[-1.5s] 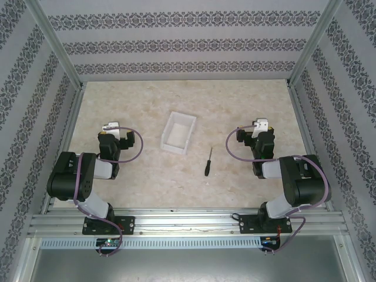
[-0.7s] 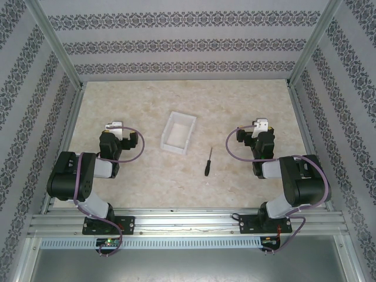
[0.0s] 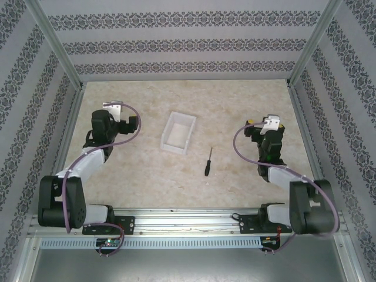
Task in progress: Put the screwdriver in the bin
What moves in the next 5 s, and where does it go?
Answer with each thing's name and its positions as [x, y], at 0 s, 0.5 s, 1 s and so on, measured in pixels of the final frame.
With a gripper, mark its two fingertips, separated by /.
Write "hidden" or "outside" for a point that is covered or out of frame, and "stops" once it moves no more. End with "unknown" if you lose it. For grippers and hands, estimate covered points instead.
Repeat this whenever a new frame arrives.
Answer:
left gripper: [105, 119]/[132, 119] [106, 121]/[131, 126] [107, 124]/[130, 133] [107, 126]/[130, 134] [107, 126]/[130, 136] stops
right gripper: [251, 122]/[280, 126] [235, 139]/[260, 141] [219, 155]/[241, 156] [207, 163]/[224, 164] [204, 167]/[214, 167] [209, 167]/[213, 167] [211, 166]/[216, 167] [212, 163]/[216, 164] [212, 155]/[217, 155] [213, 147]/[217, 147] [202, 141]/[207, 142]

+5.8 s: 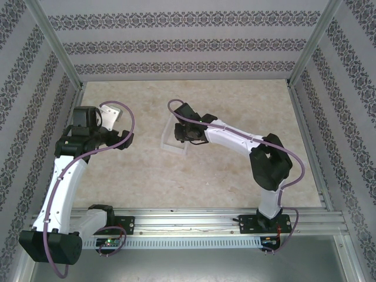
black-handled screwdriver: [184, 129] [181, 129] [178, 128] [177, 131] [174, 134] [171, 135] stops
left gripper: [106, 127]/[129, 137] [106, 127]/[129, 137] [106, 127]/[129, 137] [106, 127]/[129, 137] [106, 127]/[129, 138] [106, 127]/[129, 136] [106, 125]/[129, 132] [105, 126]/[130, 130] [105, 130]/[130, 133] [104, 134]/[131, 135] [104, 136]/[131, 136]
right gripper: [181, 133]/[186, 134] [178, 133]/[182, 133] [175, 132]/[180, 133] [174, 135]/[179, 135] [172, 136]/[180, 137] [171, 134]/[184, 135] [171, 127]/[191, 128] [182, 124]/[206, 126] [207, 128]/[234, 130] [233, 131]/[261, 134] [247, 133]/[277, 135]

